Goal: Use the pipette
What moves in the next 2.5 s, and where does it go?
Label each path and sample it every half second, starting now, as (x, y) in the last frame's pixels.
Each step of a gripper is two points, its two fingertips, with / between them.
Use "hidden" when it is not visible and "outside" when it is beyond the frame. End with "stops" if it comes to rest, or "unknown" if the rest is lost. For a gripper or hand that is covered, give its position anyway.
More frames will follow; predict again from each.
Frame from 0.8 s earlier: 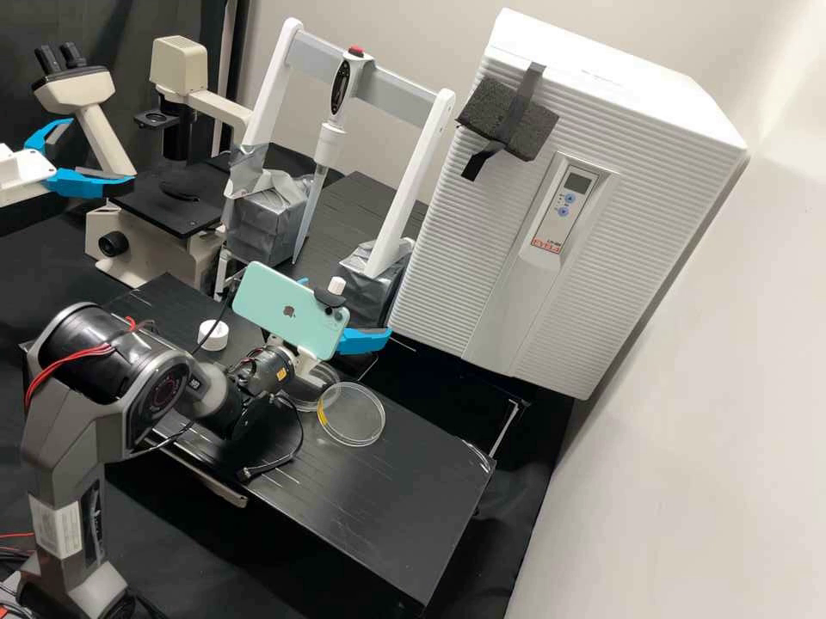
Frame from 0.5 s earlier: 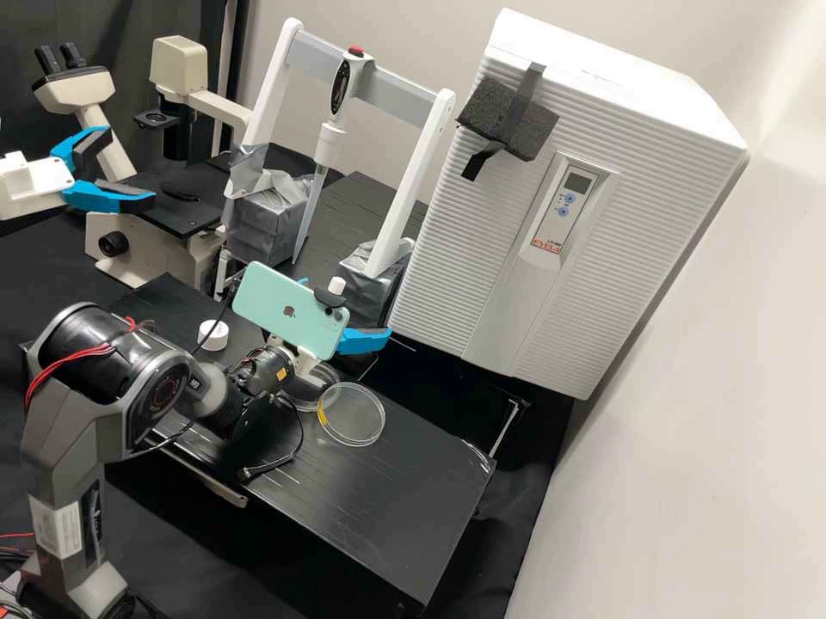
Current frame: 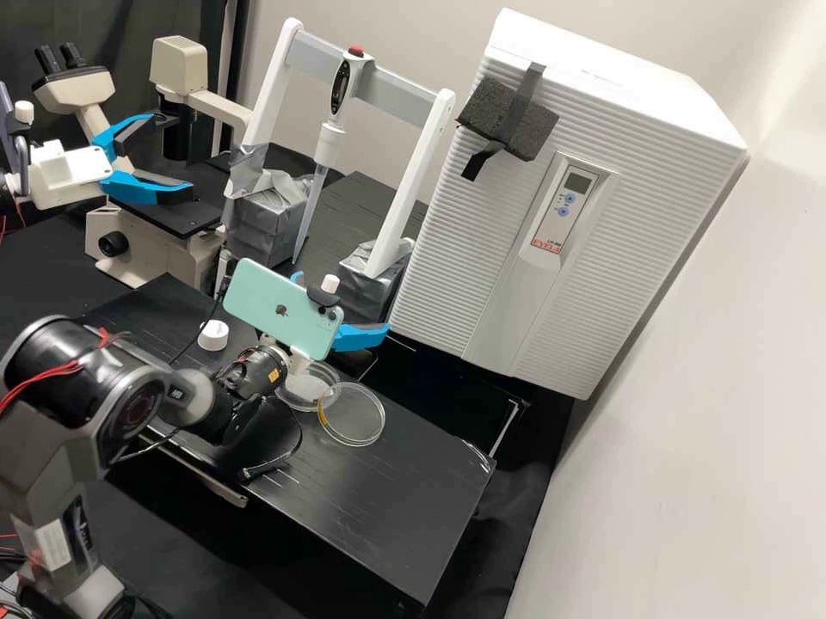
robot's right gripper: (384, 326)/(302, 274) (353, 219)/(255, 175) (372, 173)/(278, 131) (352, 146)/(328, 136) stops

